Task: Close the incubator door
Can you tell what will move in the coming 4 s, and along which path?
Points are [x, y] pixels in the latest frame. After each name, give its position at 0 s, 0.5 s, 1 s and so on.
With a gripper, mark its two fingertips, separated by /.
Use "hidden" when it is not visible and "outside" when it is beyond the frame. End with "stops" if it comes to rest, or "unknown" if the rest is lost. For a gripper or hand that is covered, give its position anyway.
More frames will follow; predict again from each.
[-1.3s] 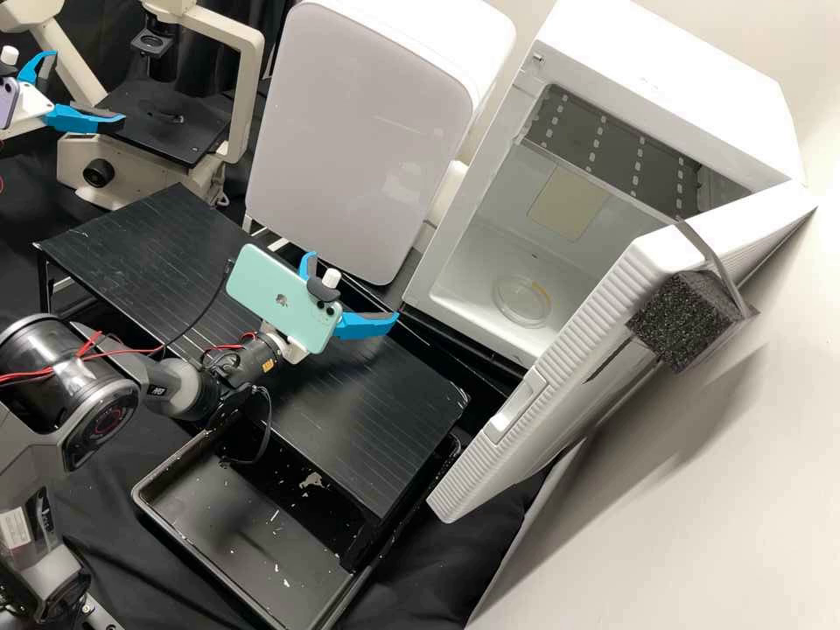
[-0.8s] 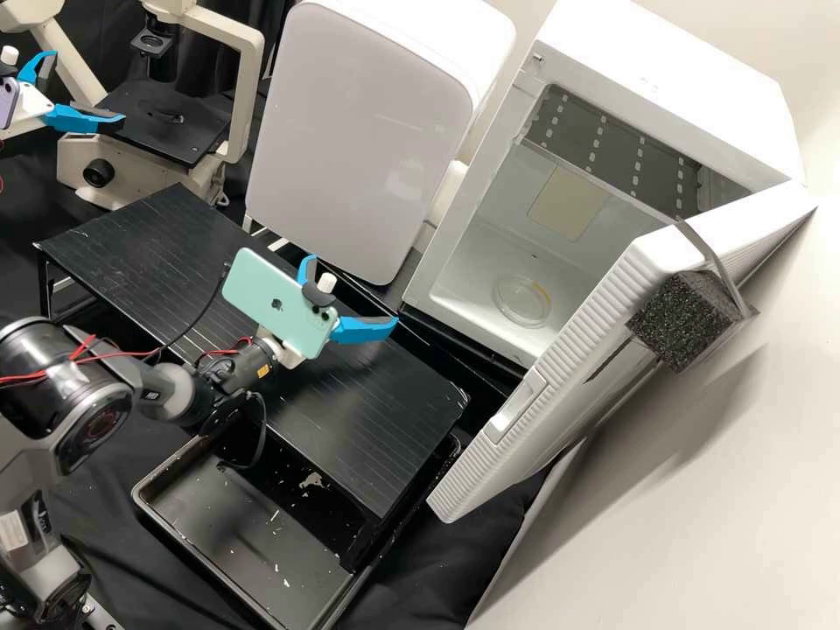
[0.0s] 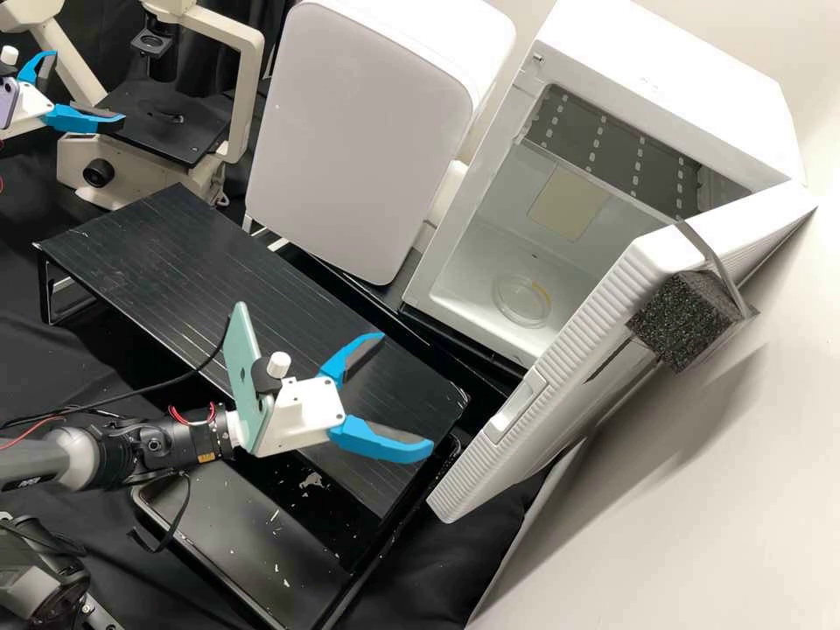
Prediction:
white incubator door: [619, 347] [619, 347] [619, 347] [616, 341] [599, 318] [583, 292] [581, 283] [579, 271] [580, 255]
robot's right gripper: [420, 448]/[377, 335] [453, 511]/[428, 396] [462, 535]/[444, 412] [468, 516]/[443, 387] [439, 446]/[390, 320] [415, 376]/[337, 267] [416, 372]/[343, 272] [434, 348]/[360, 256] [426, 288]/[342, 209]

